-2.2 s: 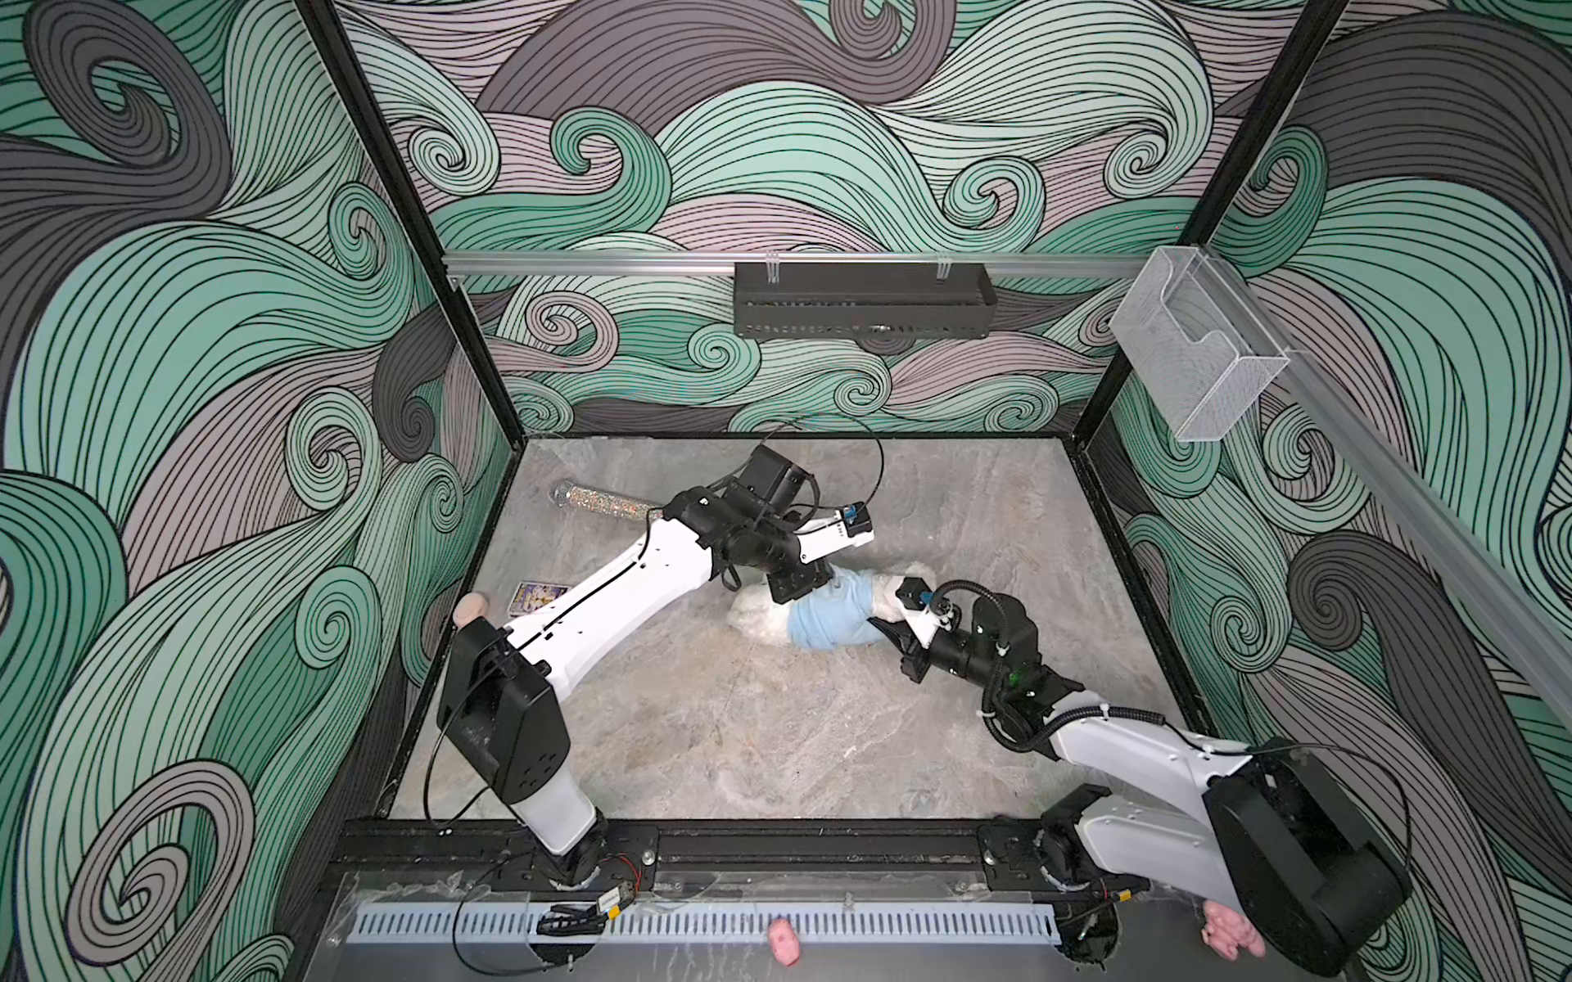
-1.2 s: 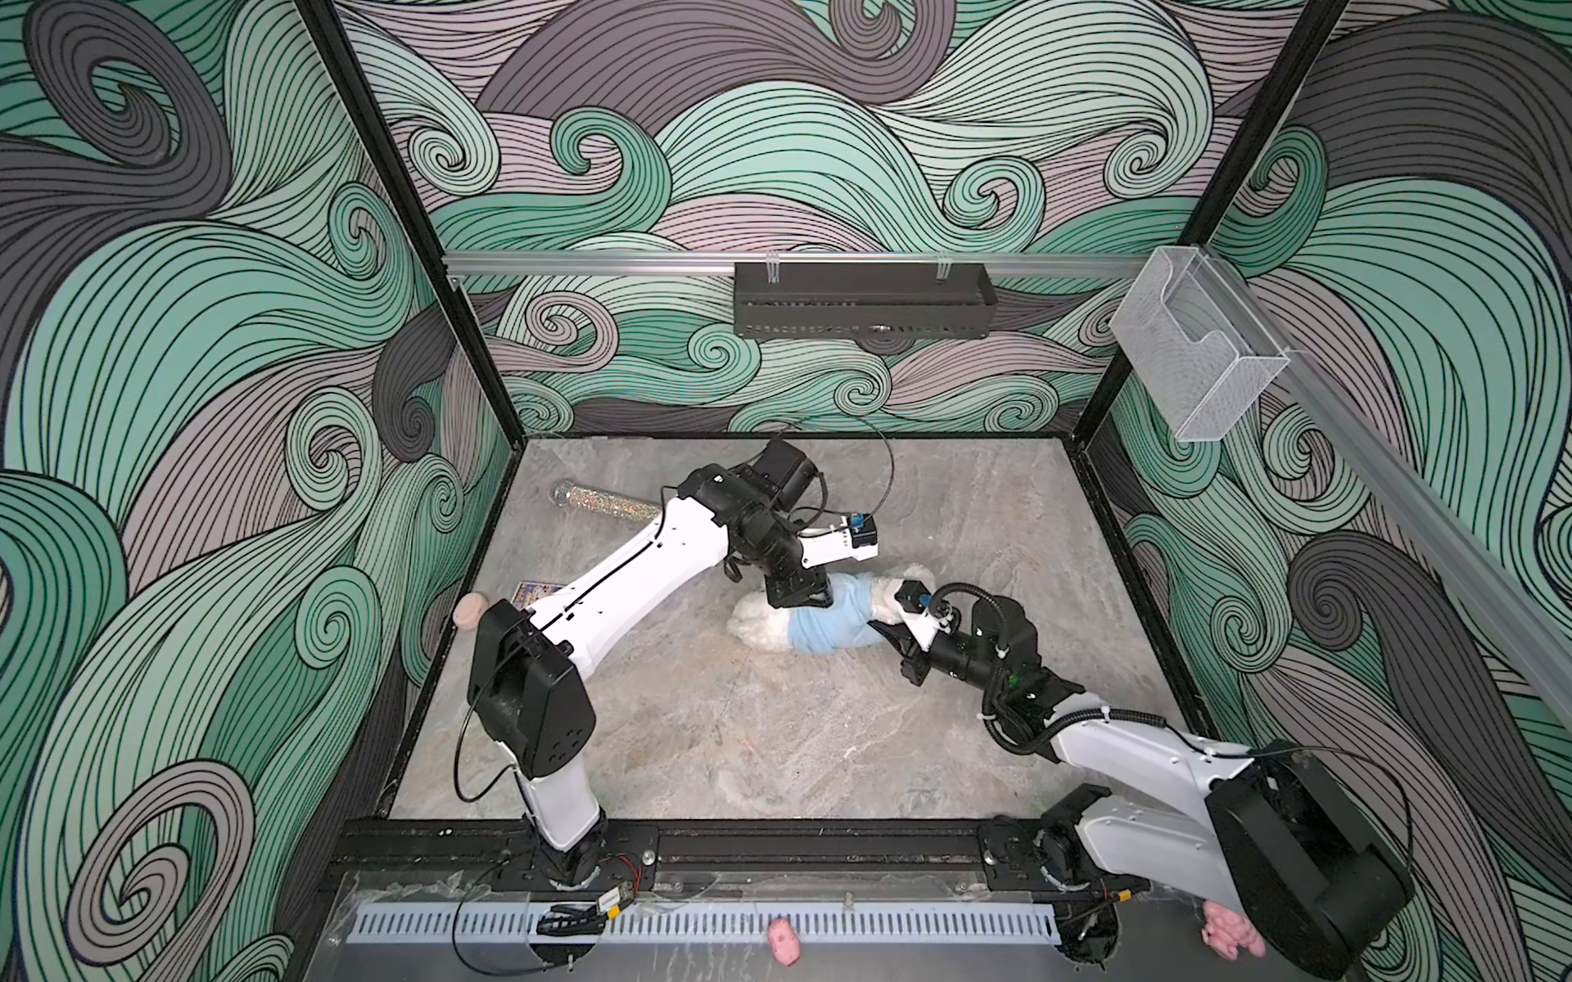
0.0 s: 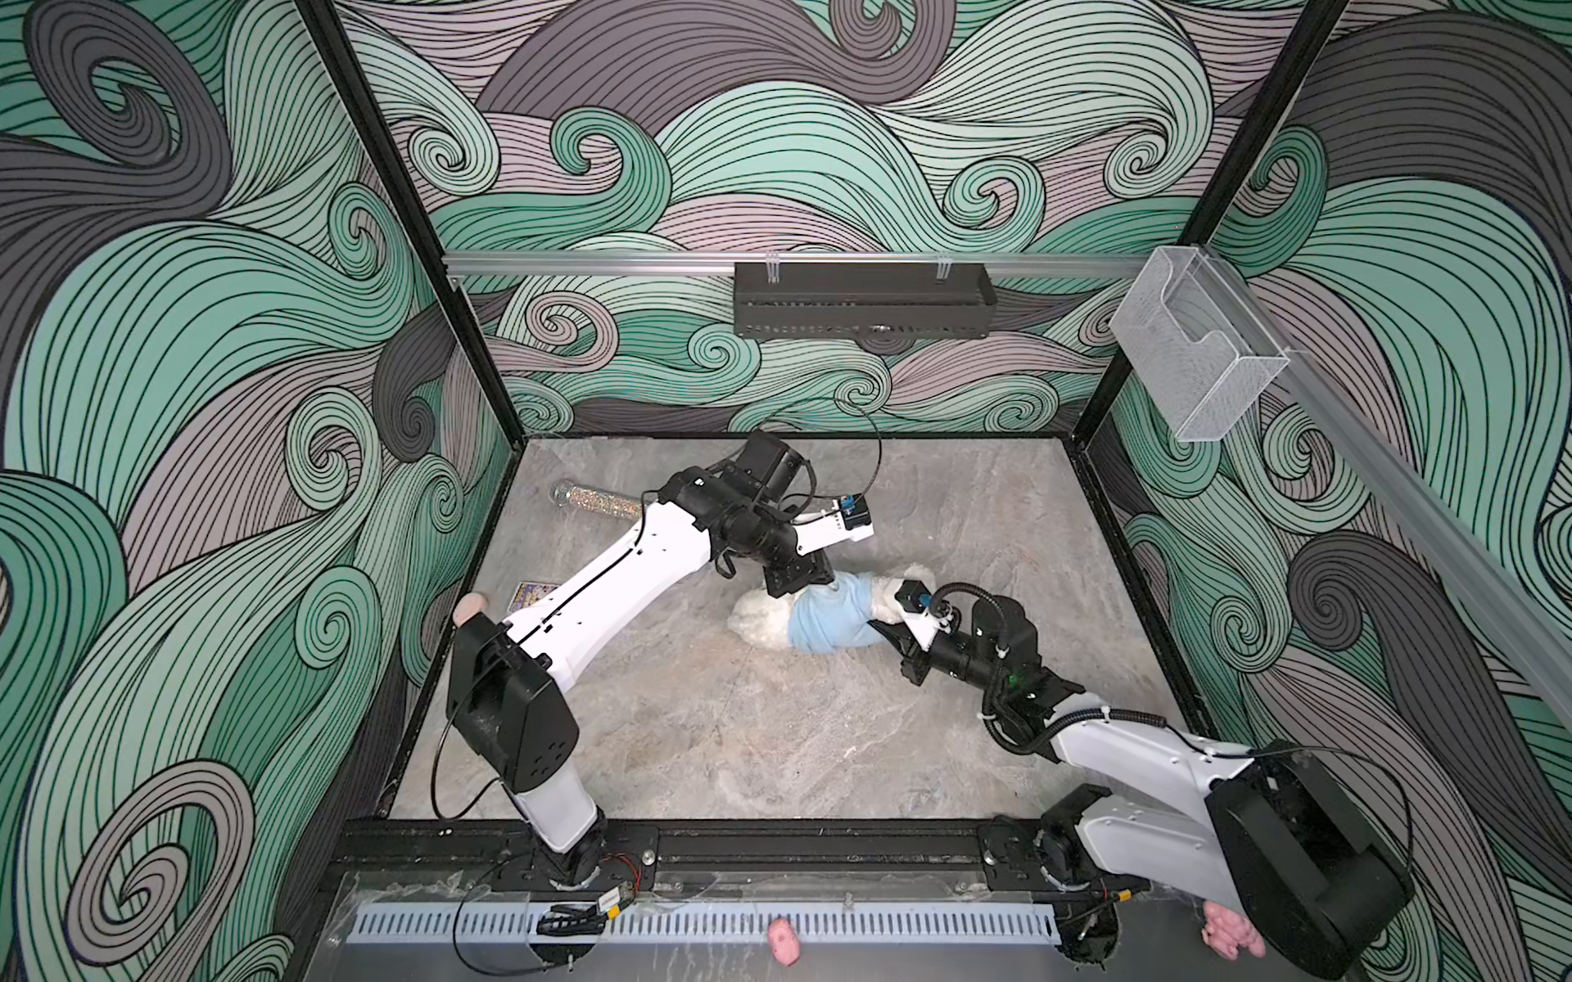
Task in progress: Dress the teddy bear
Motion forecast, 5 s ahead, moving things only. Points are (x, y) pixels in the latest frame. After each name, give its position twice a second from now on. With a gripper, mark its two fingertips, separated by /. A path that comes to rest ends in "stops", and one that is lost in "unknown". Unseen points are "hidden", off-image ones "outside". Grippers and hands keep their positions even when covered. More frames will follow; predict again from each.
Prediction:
robot's left gripper: (830, 574)/(832, 581) (828, 583)/(829, 584) (827, 579)/(831, 594) (845, 596)/(849, 615) (854, 617)/(855, 620) (856, 567)/(857, 569) (846, 577)/(846, 578) (835, 588)/(836, 589) (819, 603)/(820, 605) stops
robot's right gripper: (867, 617)/(868, 615) (867, 617)/(868, 615) (866, 618)/(867, 616) (869, 631)/(870, 629) (870, 625)/(871, 624) (892, 596)/(893, 594) (895, 597)/(896, 596) (876, 611)/(891, 603) (864, 606)/(895, 572) (832, 634)/(849, 600) (835, 613)/(836, 611)

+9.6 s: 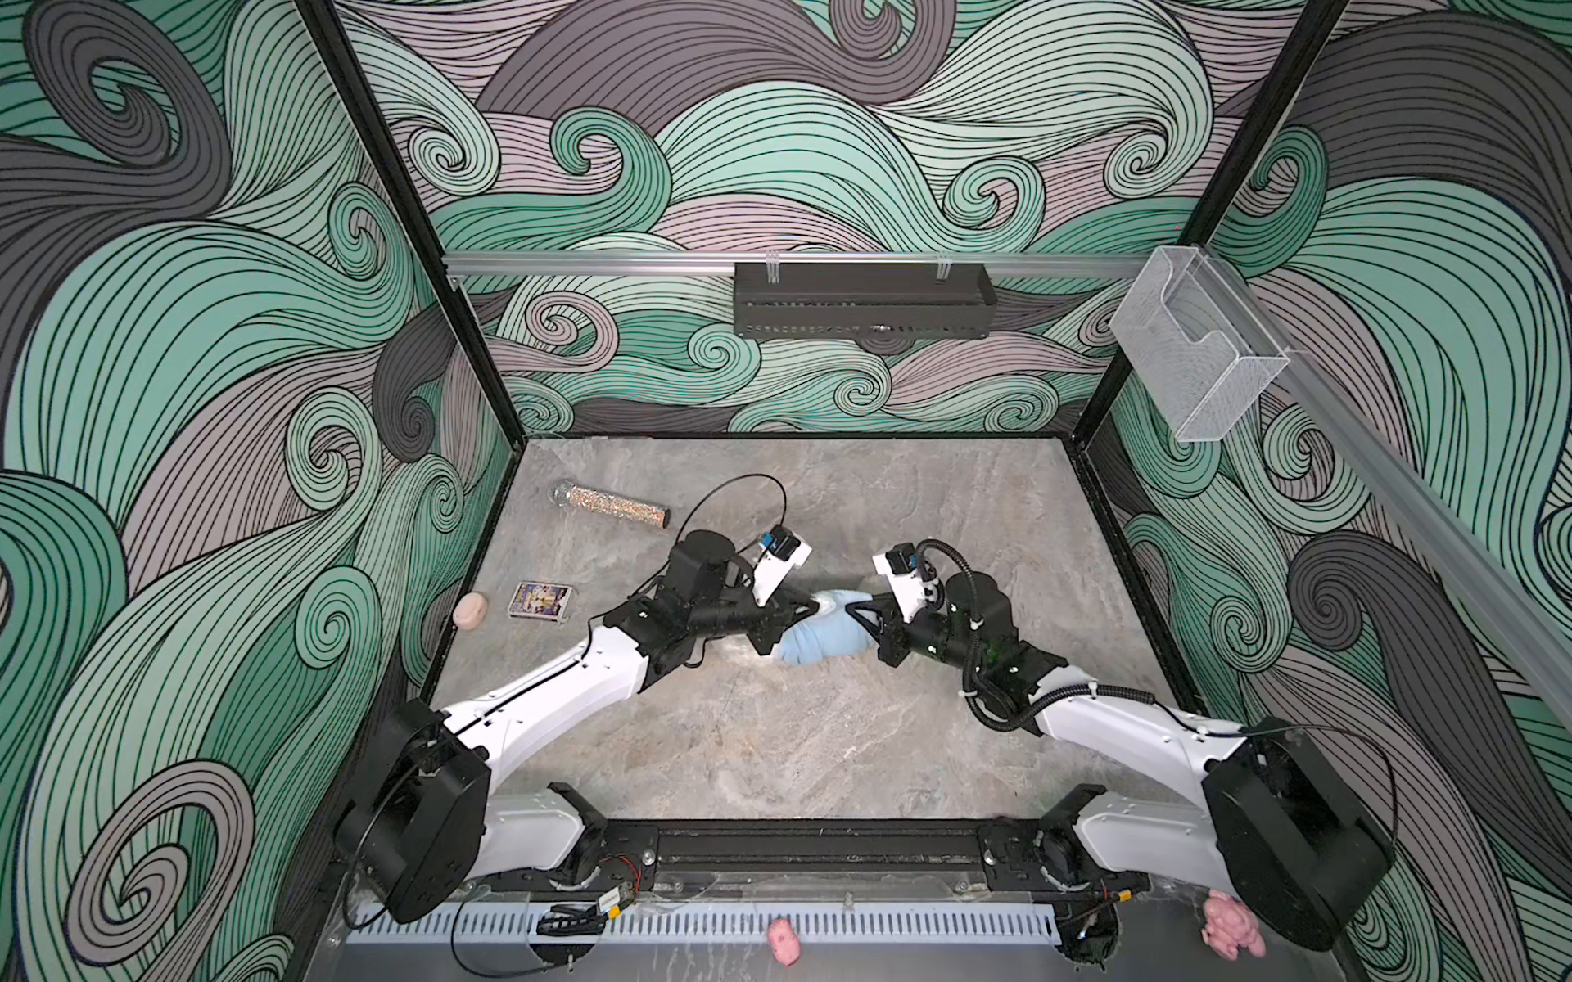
robot's left gripper: (814, 605)/(815, 606) (809, 604)/(821, 626) (837, 590)/(838, 594) (839, 595)/(841, 604) (838, 588)/(841, 605) (836, 579)/(840, 599) (842, 597)/(844, 615) (844, 606)/(845, 608) (839, 588)/(839, 589) (819, 592)/(820, 592) (823, 594)/(824, 595)

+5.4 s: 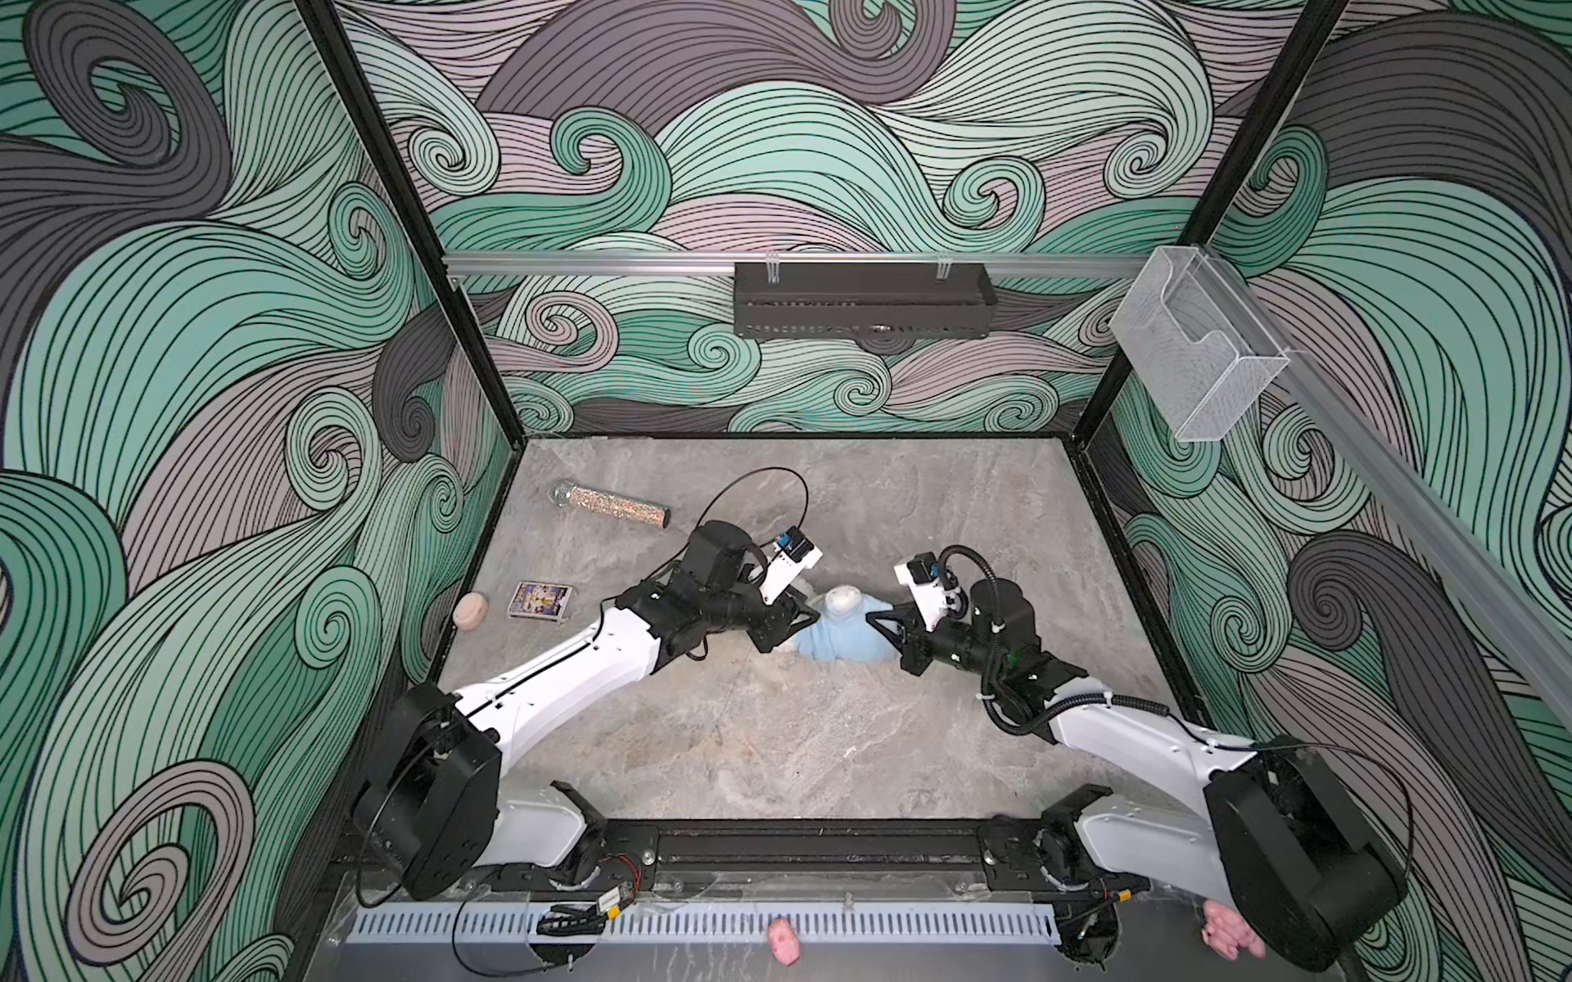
robot's left gripper: (807, 602)/(819, 618) (850, 587)/(855, 602) (849, 598)/(853, 613) (851, 605)/(856, 623) (856, 612)/(857, 614) (849, 582)/(850, 583) (830, 580)/(830, 581) (871, 584)/(880, 600) stops

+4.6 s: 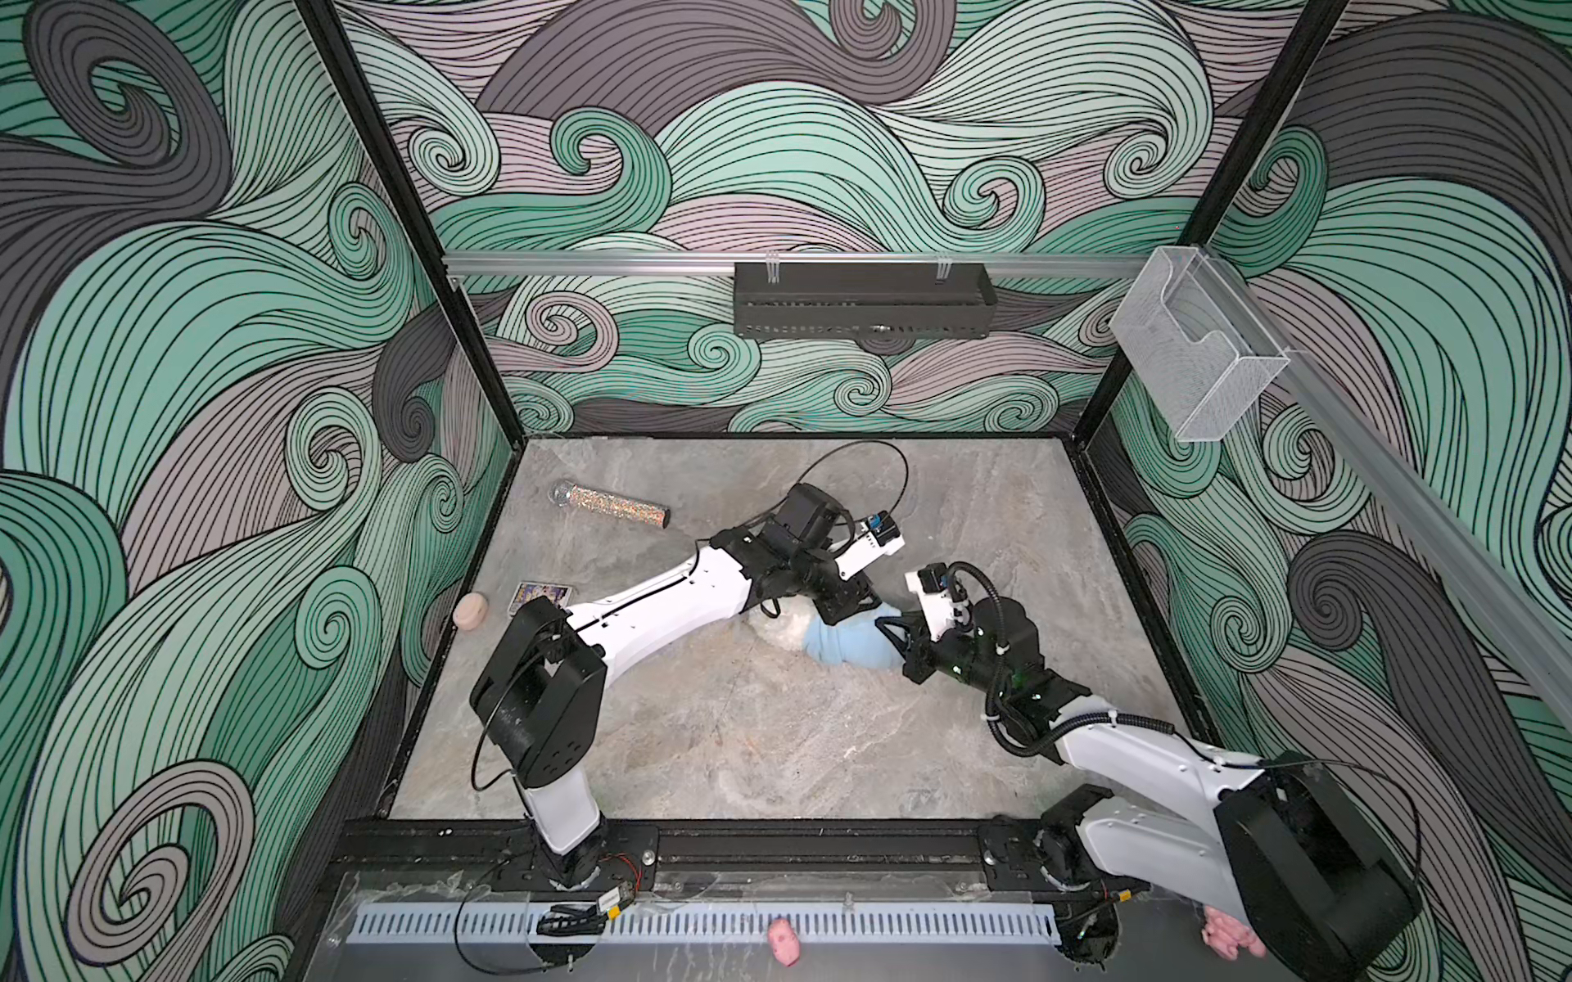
white teddy bear: (840, 631) (838, 629) (838, 628) (840, 628) (840, 635) (840, 638) (850, 624) (845, 626) (816, 605) (788, 583) (797, 576)
light blue shirt: (855, 633) (855, 633) (855, 633) (855, 631) (857, 638) (860, 646) (855, 636) (869, 633) (840, 607) (810, 580) (809, 571)
robot's left gripper: (869, 587)/(879, 603) (867, 586)/(878, 602) (871, 594)/(872, 596) (866, 590)/(867, 590) (868, 598)/(869, 599) (879, 596)/(881, 597) (882, 592)/(883, 592) (861, 560)/(862, 561) (848, 618)/(865, 629) (760, 553)/(804, 566) (713, 558)/(763, 544)
robot's right gripper: (876, 621)/(878, 620) (875, 622)/(876, 621) (876, 621)/(877, 620) (882, 614)/(890, 609) (860, 621)/(891, 587) (846, 608)/(874, 584) (857, 616)/(882, 601) (865, 609)/(901, 584) (884, 593)/(919, 575) (810, 567)/(830, 553) (809, 620)/(817, 615)

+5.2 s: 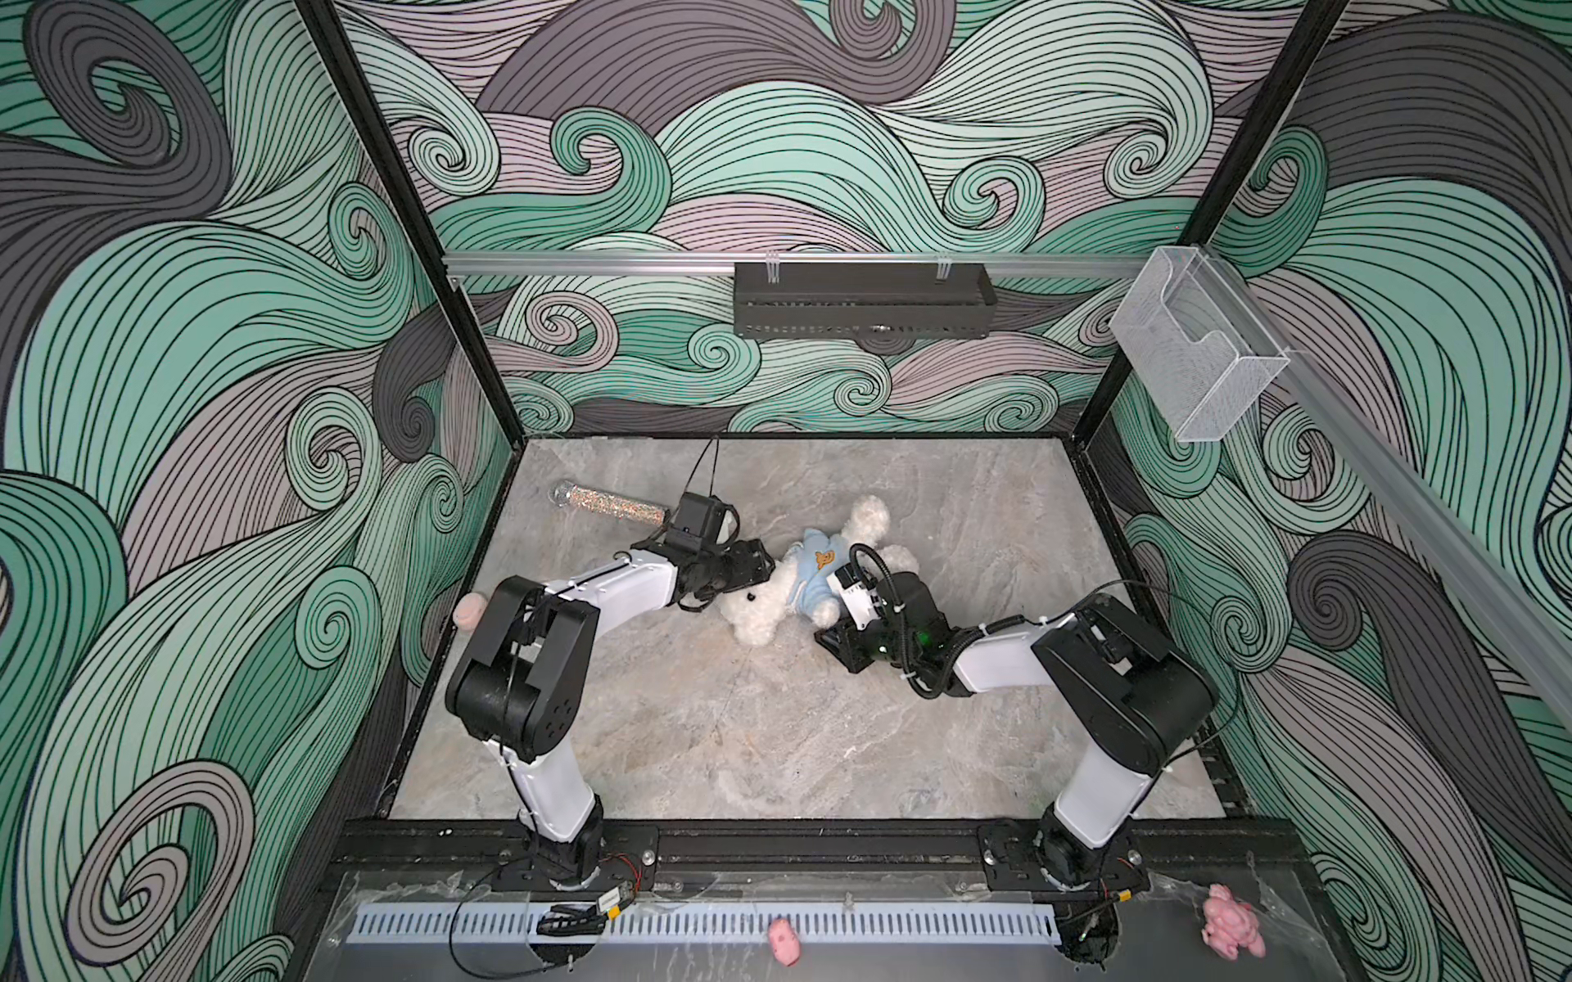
white teddy bear: (813, 577) (813, 584) (833, 582) (826, 588) (819, 587) (812, 579) (822, 585) (819, 604) (805, 626) stops
light blue shirt: (818, 572) (818, 584) (835, 577) (826, 585) (819, 583) (818, 574) (839, 585) (843, 603) (832, 619) stops
robot's left gripper: (734, 580)/(774, 569) (763, 579)/(765, 578) (775, 548)/(778, 549) (770, 553)/(774, 554) (764, 556)/(767, 558) (757, 548)/(761, 549) (708, 557)/(753, 567) (752, 540)/(782, 557) (829, 591)/(834, 597) (827, 601)/(830, 604) (819, 615)/(827, 629)
robot's right gripper: (816, 636)/(824, 631) (874, 570)/(911, 552) (887, 549)/(929, 541) (882, 562)/(919, 551) (857, 579)/(886, 567) (838, 589)/(847, 580) (865, 578)/(867, 575) (861, 624)/(863, 620) stops

